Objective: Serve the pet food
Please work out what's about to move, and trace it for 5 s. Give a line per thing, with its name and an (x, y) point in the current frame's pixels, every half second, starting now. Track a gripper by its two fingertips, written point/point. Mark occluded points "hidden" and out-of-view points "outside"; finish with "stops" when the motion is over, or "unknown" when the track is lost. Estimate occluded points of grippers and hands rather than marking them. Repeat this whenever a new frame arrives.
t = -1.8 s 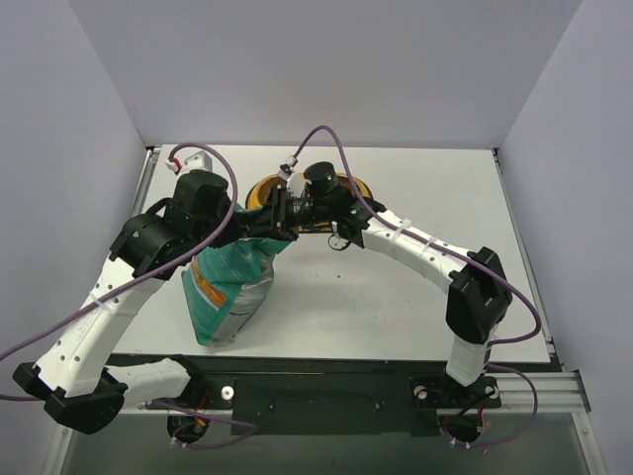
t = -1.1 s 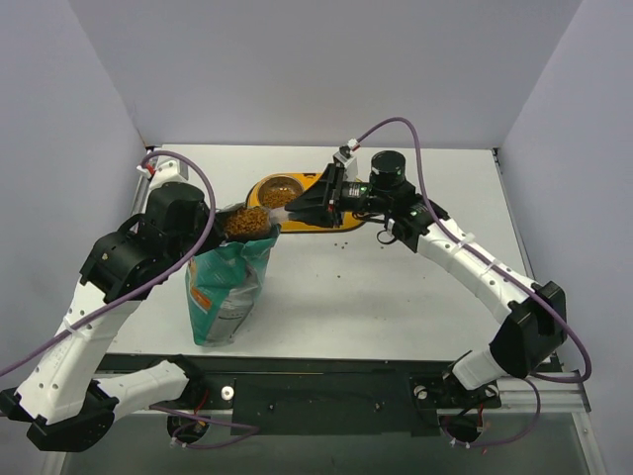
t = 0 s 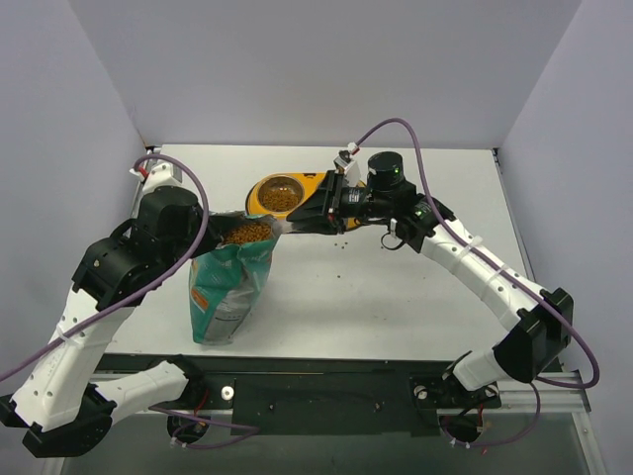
clear plastic scoop: (264, 231) (262, 218) (266, 212) (275, 189) (288, 171) (301, 153) (301, 172) (306, 191) (308, 196) (306, 191) (308, 184)
robot's left gripper: (217, 227)/(217, 227) (214, 228)/(214, 228) (212, 227)/(212, 227) (197, 228)/(197, 228) (186, 231)/(186, 231) (186, 232)/(186, 232) (191, 230)/(191, 230) (193, 229)/(193, 229) (194, 230)/(194, 230) stops
robot's right gripper: (288, 219)/(292, 225) (297, 203)/(298, 209) (302, 202)/(302, 209) (313, 183)/(312, 191) (327, 144)/(326, 152) (327, 148)/(327, 155) (324, 167)/(326, 174) (327, 182)/(330, 187) (318, 187)/(323, 191) (305, 187)/(312, 188) (309, 175)/(317, 174)

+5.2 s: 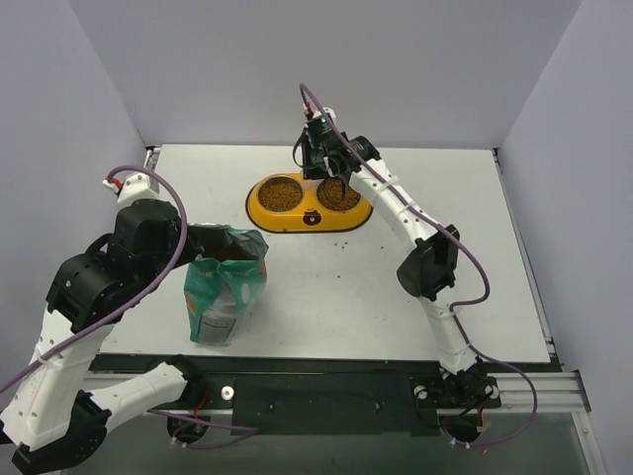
teal dog food bag: (225, 283) (226, 285) (245, 286) (266, 284) (265, 284) (263, 286) (263, 286) (275, 283) (310, 277) (310, 269) (312, 267)
clear plastic scoop: (310, 181) (381, 206) (449, 256) (441, 259) (433, 265) stops
robot's left gripper: (195, 236)/(195, 236) (200, 240)/(200, 240) (239, 242)/(239, 242) (276, 242)/(276, 242) (269, 243)/(269, 243) (265, 248)/(265, 248) (266, 248)/(266, 248) (282, 242)/(282, 242) (300, 231)/(307, 233) (241, 222)/(254, 226) (273, 225)/(294, 240)
robot's right gripper: (306, 175)/(314, 174) (384, 203)/(392, 206) (457, 253)/(461, 260) (452, 252)/(477, 276) (382, 237)/(417, 239) (303, 240)/(332, 231) (293, 244)/(309, 238) (305, 234)/(309, 233) (339, 240)/(343, 240) (337, 220)/(341, 221) (340, 219)/(344, 220)

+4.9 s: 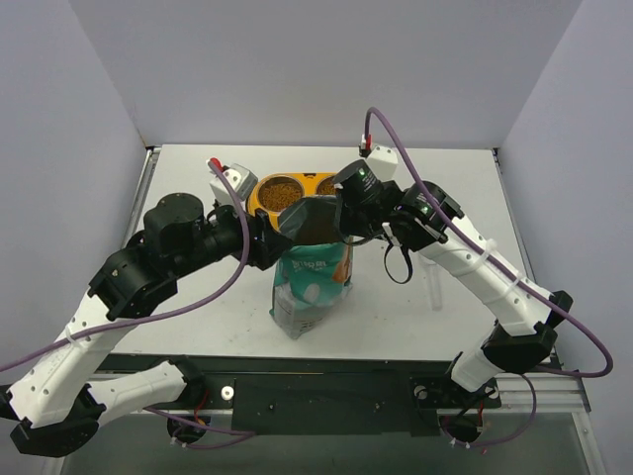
teal dog food bag: (312, 267) (313, 268) (313, 270) (312, 269) (312, 267) (312, 266) (312, 268) (313, 271) (314, 268) (314, 277) (314, 281)
robot's left gripper: (271, 226)/(293, 240) (292, 233)/(312, 252) (302, 246)/(302, 246) (299, 252)/(299, 252) (291, 247)/(291, 247) (293, 250)/(293, 250) (293, 250)/(293, 250) (290, 242)/(290, 242) (290, 244)/(290, 244) (292, 260)/(292, 260) (291, 263)/(291, 263)
robot's right gripper: (339, 219)/(343, 220) (339, 214)/(342, 215) (329, 208)/(335, 210) (344, 203)/(368, 198) (327, 176)/(330, 174) (344, 178)/(338, 176) (327, 201)/(325, 196) (341, 222)/(342, 220) (353, 254)/(383, 235) (356, 265)/(373, 217) (324, 276)/(326, 224)

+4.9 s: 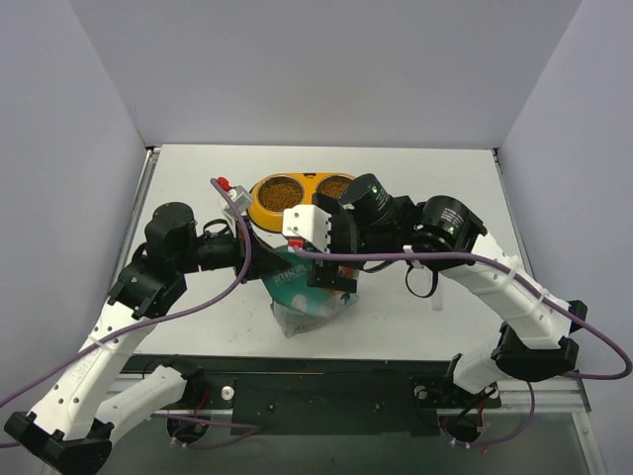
robot's left gripper: (291, 263)/(291, 263) (293, 263)/(293, 263) (295, 261)/(295, 261) (295, 246)/(299, 252) (314, 245)/(315, 246) (311, 245)/(311, 245) (309, 242)/(309, 242) (300, 241)/(300, 241) (290, 244)/(294, 248) (278, 255)/(278, 255) (278, 254)/(278, 254)
robot's right gripper: (322, 278)/(325, 226) (325, 264)/(328, 211) (320, 258)/(322, 225) (341, 244)/(342, 240) (342, 248)/(344, 244) (348, 245)/(350, 242) (361, 240)/(362, 238) (367, 242)/(385, 221) (329, 243)/(344, 219) (317, 270)/(327, 233) (313, 261)/(315, 239)

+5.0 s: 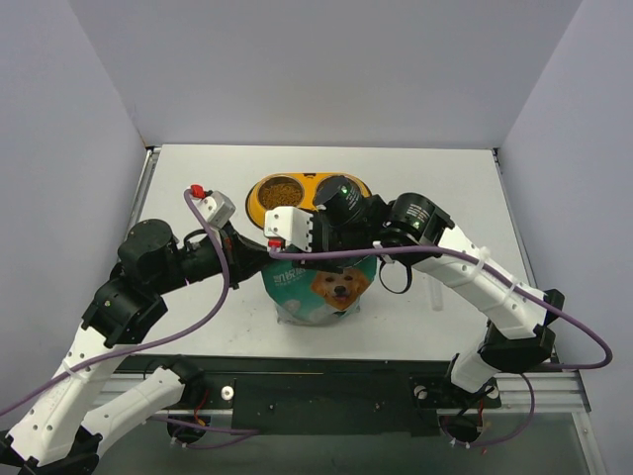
teal dog food bag: (318, 282) (319, 277) (320, 276) (320, 277) (317, 275) (316, 272) (317, 272) (313, 270) stops
robot's left gripper: (278, 254)/(278, 254) (275, 248)/(289, 263) (284, 243)/(290, 249) (286, 247)/(286, 247) (284, 243)/(284, 243) (282, 242)/(282, 242) (285, 246)/(285, 246) (287, 247)/(287, 247) (274, 245)/(274, 245) (275, 246)/(275, 246) (262, 229)/(275, 239)
robot's right gripper: (314, 260)/(315, 238) (320, 244)/(321, 240) (320, 247)/(321, 244) (309, 265)/(311, 243) (311, 243)/(312, 239) (340, 229)/(342, 226) (353, 231)/(355, 228) (364, 230)/(365, 227) (408, 227)/(421, 218) (340, 226)/(355, 211) (332, 220)/(333, 218)

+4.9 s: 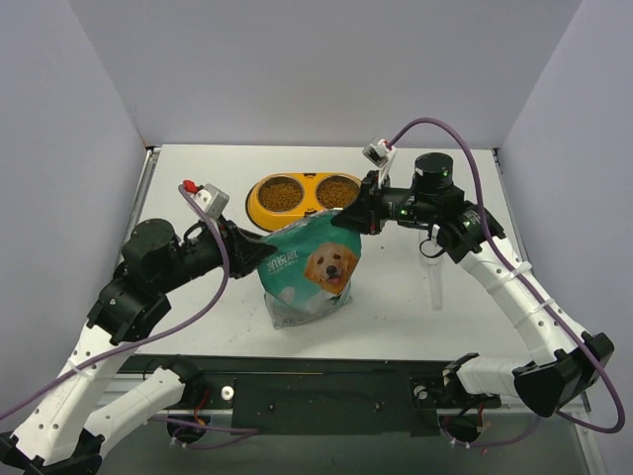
teal dog food bag: (311, 268) (310, 271) (313, 277) (315, 277) (307, 270) (300, 264) (295, 257) (293, 257) (294, 259) (299, 263) (318, 275)
robot's left gripper: (268, 239)/(275, 245) (279, 196)/(298, 209) (318, 233)/(328, 242) (334, 245)/(334, 245) (315, 229)/(315, 229) (305, 228)/(305, 228) (287, 203)/(304, 214) (289, 179)/(308, 188) (295, 209)/(313, 218) (304, 223)/(304, 223) (332, 243)/(332, 243)
robot's right gripper: (332, 221)/(334, 218) (335, 230)/(340, 223) (344, 245)/(348, 238) (349, 249)/(356, 241) (349, 249)/(355, 243) (325, 235)/(326, 234) (315, 211)/(316, 211) (315, 211)/(316, 211) (314, 211)/(315, 211) (315, 216)/(316, 216) (346, 242)/(352, 238)

